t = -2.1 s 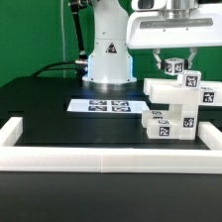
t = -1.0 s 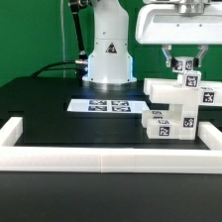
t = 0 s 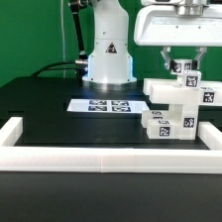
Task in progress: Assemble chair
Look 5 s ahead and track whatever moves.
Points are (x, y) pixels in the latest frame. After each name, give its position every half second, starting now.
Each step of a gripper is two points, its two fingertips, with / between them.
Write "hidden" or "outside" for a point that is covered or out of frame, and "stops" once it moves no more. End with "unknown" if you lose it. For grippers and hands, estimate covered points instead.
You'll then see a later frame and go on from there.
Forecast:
gripper: (173, 69)/(191, 69) (172, 68)/(190, 68) (173, 68)/(191, 68) (173, 70)/(191, 70) (172, 72)/(191, 72) (172, 72)/(191, 72) (172, 72)/(191, 72) (173, 72)/(192, 72) (174, 72)/(192, 73) (175, 72)/(194, 73) (171, 71)/(202, 72)

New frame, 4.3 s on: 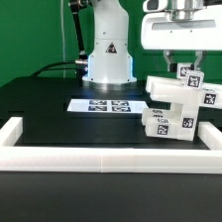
white tagged chair nut: (185, 71) (183, 71) (181, 71) (183, 71) (185, 71) (185, 70) (185, 70) (190, 71) (192, 71) (186, 70) (183, 71)
white chair assembly: (183, 103) (182, 103) (181, 103) (182, 103) (183, 103) (183, 102) (184, 102) (187, 102) (189, 101) (186, 102) (184, 103)
gripper: (176, 72)/(193, 73) (171, 71)/(199, 73) (173, 71)/(205, 71) (170, 71)/(201, 71) (179, 71)/(192, 71) (178, 71)/(193, 71) (179, 71)/(193, 71) (173, 72)/(199, 72) (171, 72)/(202, 71) (169, 72)/(196, 70) (164, 73)/(192, 71)

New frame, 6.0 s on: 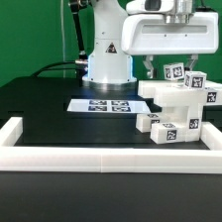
gripper: (156, 77)/(184, 76) (165, 73)/(193, 72) (164, 72)/(192, 71) (165, 72)/(184, 71) (168, 72)/(180, 71) (167, 72)/(181, 71) (168, 71)/(182, 72) (169, 71)/(182, 72) (171, 71)/(182, 72) (166, 72)/(194, 72) (164, 72)/(196, 71)

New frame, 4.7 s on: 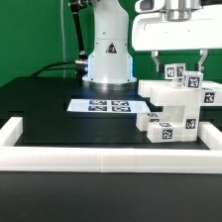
gripper: (165, 72)/(195, 72) (164, 72)/(195, 71) (164, 72)/(193, 71) (163, 73)/(188, 71) (170, 73)/(181, 72) (169, 73)/(182, 72) (169, 73)/(183, 72) (170, 73)/(183, 73) (171, 73)/(183, 73) (166, 72)/(190, 73) (165, 72)/(196, 71)

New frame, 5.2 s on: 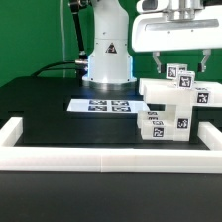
gripper: (166, 73)/(197, 72) (166, 73)/(195, 72) (167, 72)/(189, 71) (173, 72)/(182, 71) (172, 72)/(183, 71) (171, 72)/(184, 71) (171, 72)/(185, 71) (172, 72)/(185, 72) (168, 71)/(196, 71) (166, 72)/(197, 70) (167, 72)/(194, 70)

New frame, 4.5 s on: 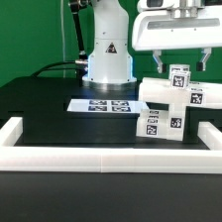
white tagged chair nut: (179, 73) (179, 73) (180, 73) (180, 73) (180, 73) (180, 73) (180, 73) (180, 73) (183, 73) stops
white chair assembly: (176, 103) (176, 103) (176, 103) (176, 103) (175, 103) (174, 103) (173, 102) (173, 102) stops
gripper: (166, 72)/(197, 70) (167, 72)/(194, 70) (171, 72)/(189, 71) (175, 72)/(186, 71) (173, 72)/(187, 71) (173, 72)/(188, 72) (174, 72)/(188, 72) (176, 72)/(187, 72) (178, 71)/(187, 72) (174, 72)/(199, 72) (172, 73)/(204, 71)

